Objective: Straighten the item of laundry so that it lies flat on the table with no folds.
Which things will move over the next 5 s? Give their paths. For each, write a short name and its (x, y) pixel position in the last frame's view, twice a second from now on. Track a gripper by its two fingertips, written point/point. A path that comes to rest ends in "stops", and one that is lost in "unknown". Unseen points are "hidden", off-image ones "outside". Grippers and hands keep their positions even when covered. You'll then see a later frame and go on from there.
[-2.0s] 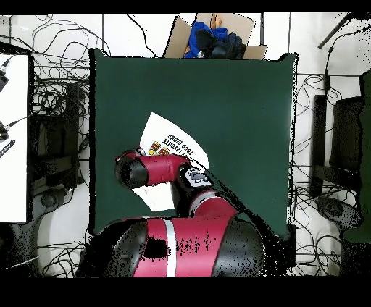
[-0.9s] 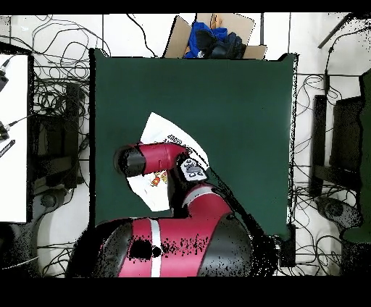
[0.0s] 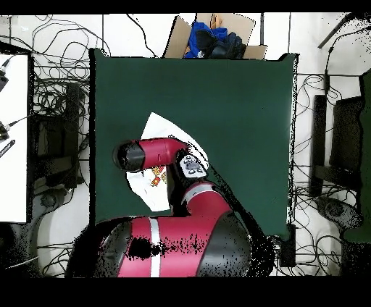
white printed T-shirt: (165, 164) (165, 164) (164, 165) (164, 165) (162, 165) (161, 165) (159, 166) stops
gripper: (132, 151)/(132, 151) (131, 153)/(131, 153) (126, 163)/(126, 163) (123, 169)/(123, 169) (113, 160)/(113, 160) (107, 162)/(107, 162) (101, 170)/(101, 170) (100, 173)/(100, 173) (98, 172)/(98, 172) stops

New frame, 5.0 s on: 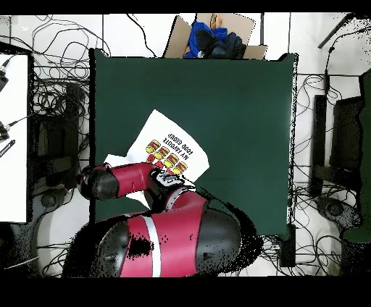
gripper: (96, 171)/(96, 171) (95, 171)/(95, 171) (94, 171)/(94, 171) (93, 172)/(93, 172) (91, 172)/(91, 172) (91, 173)/(91, 173) (85, 176)/(95, 170) (84, 176)/(93, 170) (89, 174)/(99, 168) (102, 168)/(111, 163) (119, 165)/(129, 160)

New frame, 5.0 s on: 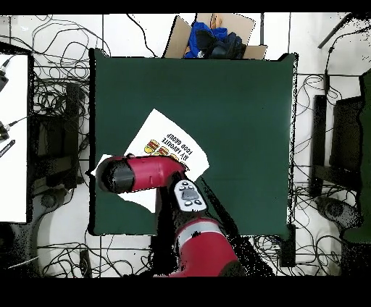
gripper: (118, 165)/(128, 160) (150, 167)/(160, 162) (168, 175)/(178, 171) (180, 180)/(190, 176) (186, 181)/(195, 177) (200, 180)/(210, 177) (214, 186)/(224, 183) (204, 197)/(214, 194) (191, 199)/(201, 195) (186, 205)/(195, 201) (183, 209)/(192, 205)

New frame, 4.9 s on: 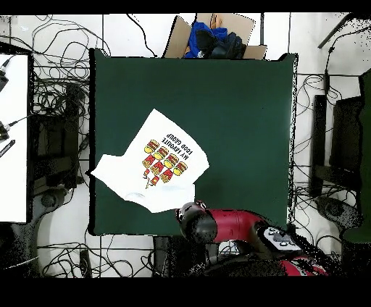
gripper: (183, 209)/(192, 205) (180, 210)/(189, 206) (182, 212)/(191, 208) (183, 211)/(191, 207) (183, 210)/(191, 205) (186, 204)/(194, 200) (186, 203)/(195, 199) (187, 203)/(195, 199) (188, 202)/(195, 199) (193, 200)/(193, 200) (193, 200)/(193, 200)

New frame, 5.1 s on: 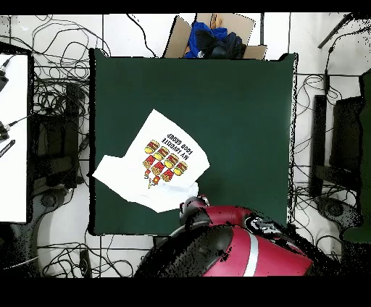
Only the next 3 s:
white printed T-shirt: (157, 167) (157, 167) (157, 168) (160, 172) (163, 177) stops
gripper: (193, 200)/(193, 200) (193, 200)/(193, 200) (194, 204)/(194, 204) (194, 225)/(194, 225) (195, 230)/(195, 230) stops

